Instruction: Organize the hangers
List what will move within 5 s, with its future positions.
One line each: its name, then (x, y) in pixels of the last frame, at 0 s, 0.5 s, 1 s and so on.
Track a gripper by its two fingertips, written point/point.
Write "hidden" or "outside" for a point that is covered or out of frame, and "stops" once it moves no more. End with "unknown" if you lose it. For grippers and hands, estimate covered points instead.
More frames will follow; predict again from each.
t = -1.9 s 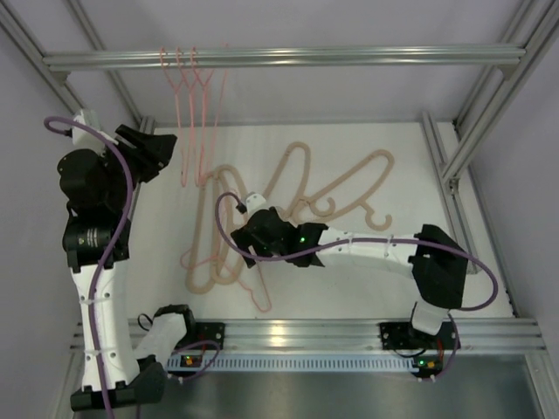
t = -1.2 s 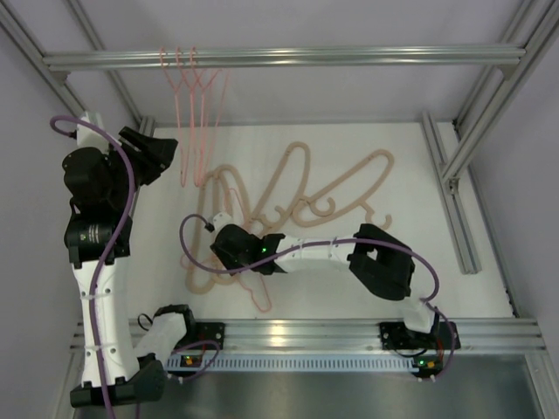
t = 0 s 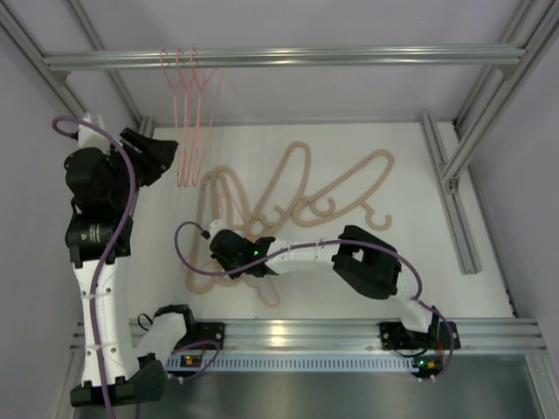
pink wire hanger: (237, 253) (246, 251) (301, 259) (285, 192) (267, 127) (258, 104) (246, 107) (233, 116) (230, 113) (224, 116) (224, 118)
robot's left gripper: (163, 152)/(175, 142) (161, 152)/(173, 142) (159, 148)/(171, 138) (158, 144)/(169, 134) (158, 139)/(170, 129) stops
robot's right gripper: (227, 268)/(227, 268) (239, 257)/(239, 257) (284, 253)/(284, 252) (279, 186)/(279, 186) (256, 113)/(257, 113) (252, 92)/(253, 92) (238, 103)/(238, 103) (224, 111)/(224, 111) (219, 110)/(220, 110) (213, 112)/(218, 112) (209, 127)/(227, 128)

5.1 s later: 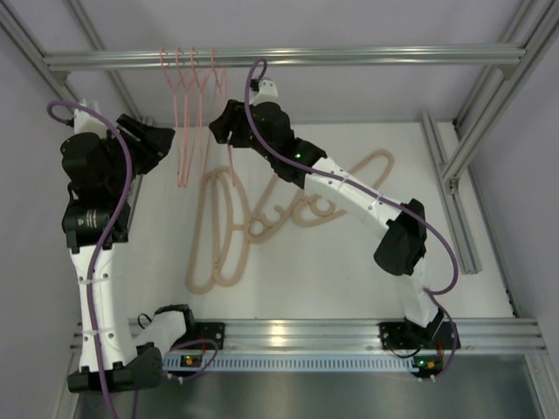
beige plastic hanger: (350, 192) (350, 192) (350, 192) (350, 192) (350, 192) (344, 190) (337, 187) (331, 181) (329, 164) (327, 147) (316, 129)
beige plastic hanger: (287, 195) (287, 195) (287, 195) (287, 195) (287, 195) (281, 192) (274, 189) (269, 187) stops
robot's left gripper: (159, 141)/(171, 130) (165, 143)/(180, 131) (298, 166)/(324, 174) (324, 203)/(343, 214) (309, 209)/(325, 219) (308, 218)/(322, 228) (306, 221)/(318, 228) (314, 234)/(317, 236) (330, 226)/(333, 228) (324, 216)/(326, 216) (311, 197)/(313, 198)
robot's right gripper: (209, 127)/(227, 127) (237, 126)/(264, 128) (389, 146)/(413, 162) (435, 174)/(458, 194) (423, 178)/(449, 198) (419, 179)/(446, 199) (420, 180)/(447, 200) (421, 182)/(448, 202) (430, 177)/(458, 198) (441, 168)/(470, 189) (432, 164)/(464, 185)

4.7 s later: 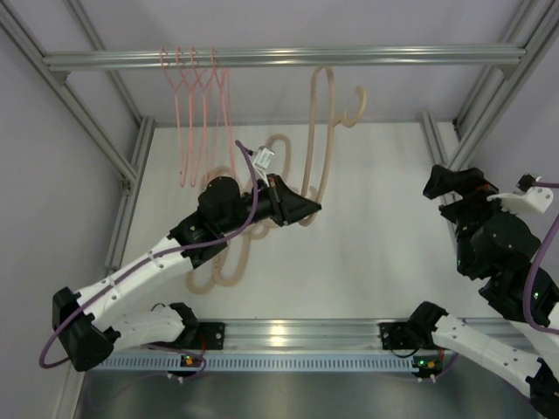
beige plastic hanger: (326, 140) (308, 121) (295, 106) (294, 104) (290, 109) (287, 112) (285, 112) stops
robot's left gripper: (318, 205)/(320, 205) (303, 182)/(305, 182) (299, 157)/(300, 157) (303, 155)/(304, 154) (306, 156)/(306, 154) (301, 153)/(301, 152) (298, 155)/(298, 152) (286, 172)/(291, 165) (278, 229)/(292, 231) (272, 238)/(291, 241) (252, 220)/(270, 222)
robot's right gripper: (437, 165)/(468, 186) (431, 161)/(463, 182) (432, 159)/(464, 180) (424, 159)/(458, 178) (422, 159)/(456, 178) (422, 158)/(456, 178) (422, 158)/(455, 178) (406, 165)/(439, 183) (400, 173)/(434, 190) (405, 176)/(438, 193) (405, 178)/(438, 195)

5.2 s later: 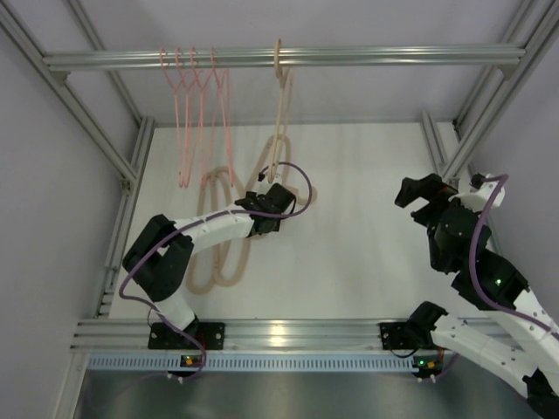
beige plastic hanger: (269, 187) (270, 186) (273, 185) (274, 187) (274, 186) (273, 184) (273, 184) (268, 185) (252, 185) (278, 196) (322, 229)
robot's left gripper: (251, 219)/(268, 222) (250, 222)/(267, 225) (248, 220)/(265, 222) (247, 217)/(264, 219) (249, 218)/(263, 220) (252, 220)/(265, 221) (250, 219)/(265, 220) (251, 222)/(262, 223) (258, 227)/(261, 227) (282, 236)/(285, 237) (307, 282)/(310, 284)
robot's right gripper: (407, 178)/(439, 195) (408, 180)/(441, 197) (409, 180)/(442, 197) (409, 180)/(442, 197) (410, 180)/(443, 197) (412, 180)/(444, 197) (412, 180)/(445, 197) (413, 180)/(446, 197) (415, 180)/(447, 198) (417, 181)/(450, 198) (424, 180)/(457, 199)

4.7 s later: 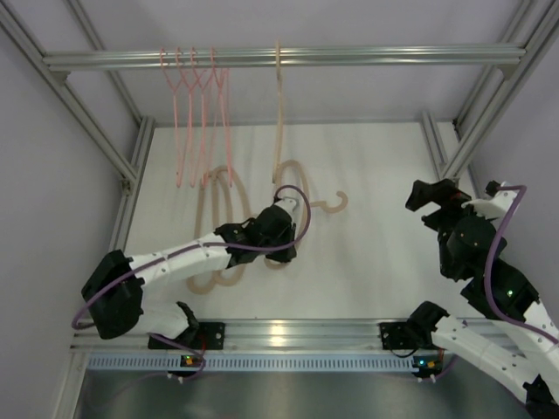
beige plastic hanger: (297, 213) (339, 240) (342, 169) (338, 107) (315, 98) (308, 104) (304, 108) (299, 111) (292, 113) stops
robot's left gripper: (291, 253)/(294, 254) (323, 283)/(325, 285) (352, 219)/(354, 220) (333, 159)/(334, 159) (317, 142)/(318, 141) (311, 150)/(311, 149) (306, 152)/(306, 151) (301, 153)/(301, 151) (295, 153)/(295, 151) stops
robot's right gripper: (418, 181)/(451, 198) (435, 182)/(469, 201) (476, 182)/(510, 206) (462, 178)/(498, 201) (459, 178)/(495, 200) (455, 177)/(492, 199) (449, 176)/(485, 197) (447, 176)/(483, 196) (442, 177)/(477, 197) stops

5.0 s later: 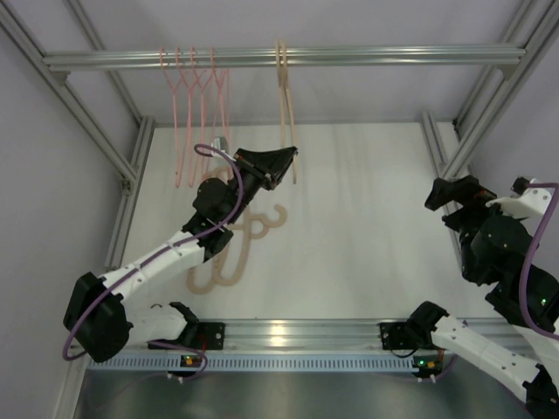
beige plastic hanger: (237, 225) (237, 225) (237, 225) (237, 225) (237, 225) (237, 225) (237, 225) (236, 224) (249, 230) (291, 238) (329, 210)
robot's left gripper: (295, 150)/(295, 148) (296, 152)/(297, 146) (293, 169)/(298, 161) (263, 189)/(277, 185) (247, 239)/(264, 235) (240, 255)/(261, 251) (233, 252)/(253, 248) (243, 252)/(254, 250) (251, 252)/(254, 252) (286, 269)/(290, 270) (341, 261)/(344, 262)
robot's right gripper: (439, 178)/(474, 197) (438, 179)/(474, 198) (413, 183)/(449, 199) (386, 194)/(421, 206) (380, 196)/(414, 207) (380, 196)/(413, 206) (377, 199)/(410, 208) (379, 200)/(412, 209) (380, 200)/(413, 209) (384, 198)/(417, 208) (415, 188)/(449, 203)

